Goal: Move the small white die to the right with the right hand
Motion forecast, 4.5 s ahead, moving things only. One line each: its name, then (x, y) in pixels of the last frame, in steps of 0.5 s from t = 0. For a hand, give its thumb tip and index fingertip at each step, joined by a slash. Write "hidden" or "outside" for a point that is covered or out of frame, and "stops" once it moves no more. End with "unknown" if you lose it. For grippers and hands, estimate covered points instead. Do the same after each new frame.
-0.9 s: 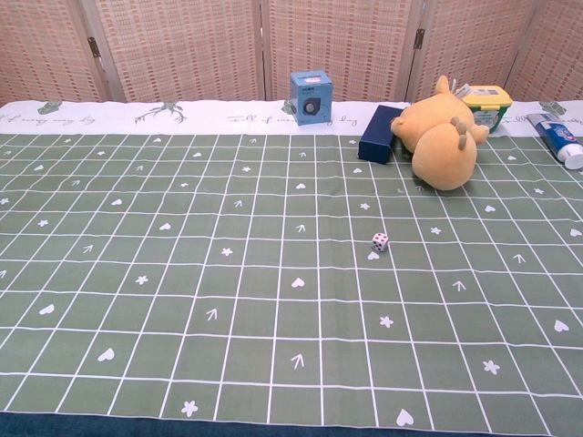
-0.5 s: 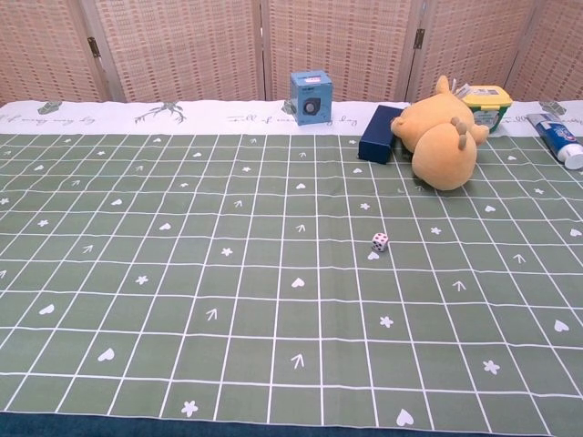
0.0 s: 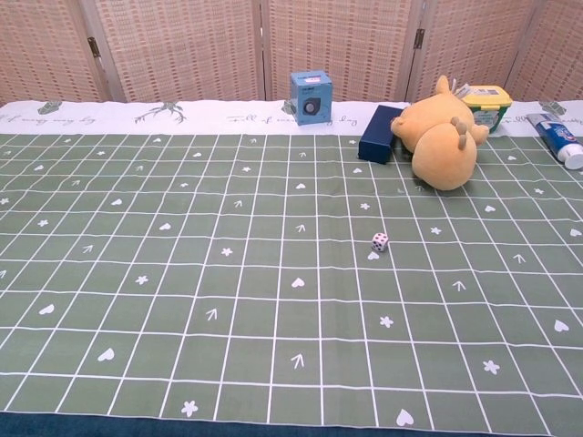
small white die: (380, 242) (380, 242) (380, 242) (381, 243) (381, 243) (392, 235) (386, 66) (420, 179) (440, 251) (441, 256)
right robot hand: outside (424, 239)/(390, 211) (398, 247)/(370, 225) (392, 251)/(373, 236) (383, 249)/(373, 240) (394, 239)/(385, 230) (388, 74)/(380, 58) (427, 81)/(404, 25) (486, 83)/(457, 3) (538, 79)/(515, 0)

